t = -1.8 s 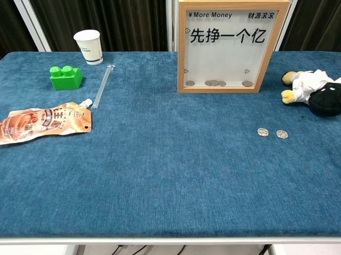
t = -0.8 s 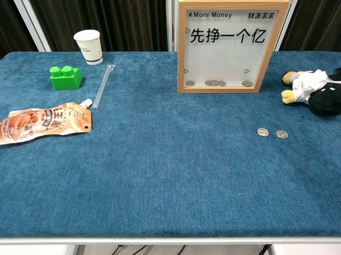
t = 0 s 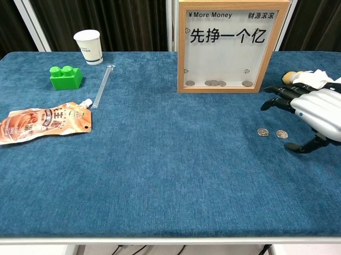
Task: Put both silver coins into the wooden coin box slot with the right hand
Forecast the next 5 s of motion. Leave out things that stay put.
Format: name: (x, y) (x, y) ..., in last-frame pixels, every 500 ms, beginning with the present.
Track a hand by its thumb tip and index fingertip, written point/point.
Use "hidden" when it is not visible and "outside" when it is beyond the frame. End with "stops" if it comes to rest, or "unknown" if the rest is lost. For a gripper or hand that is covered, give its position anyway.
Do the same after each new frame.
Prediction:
silver coin: (263, 132) (263, 132) (263, 132) (263, 132) (263, 132) (263, 132) (265, 132) (267, 133) (265, 132) (266, 113) hidden
right robot hand: (285, 146)/(262, 109) (277, 142)/(259, 122) (276, 142)/(260, 126) (275, 141)/(260, 129) (272, 139)/(259, 130) (268, 136)/(260, 131) (266, 134)/(262, 132) (266, 135)/(262, 132) (265, 134)/(262, 131) (266, 115)/(263, 111) outside

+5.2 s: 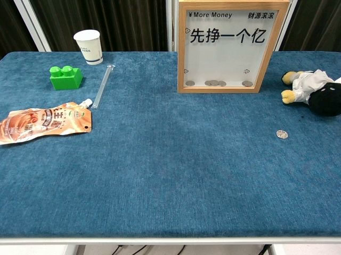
right robot hand: outside outside outside outside outside outside outside outside outside (328, 140)/(307, 117) (302, 148)/(283, 127)

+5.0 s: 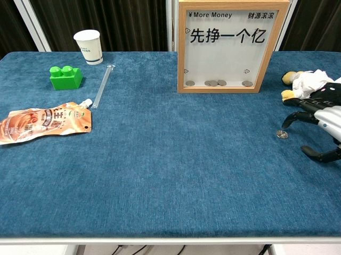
right robot hand: (302, 148)/(283, 127) (293, 143)/(278, 127) (291, 142)/(280, 132) (291, 142)/(280, 132) (290, 141)/(279, 132) (290, 139)/(279, 132) (289, 137)/(279, 131) (288, 134)/(282, 131) (288, 134)/(283, 131) (288, 134)/(283, 131) (288, 137)/(287, 133)

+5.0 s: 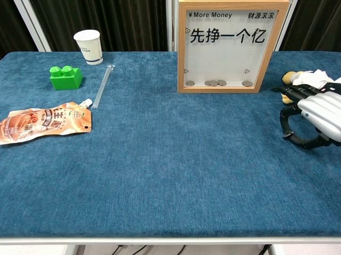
silver coin: (288, 135) (291, 120) hidden hidden hidden hidden hidden hidden (224, 80) (228, 82) (229, 83)
right robot hand: (288, 137)/(287, 133) (292, 122)/(290, 118) outside outside outside outside outside outside outside outside outside

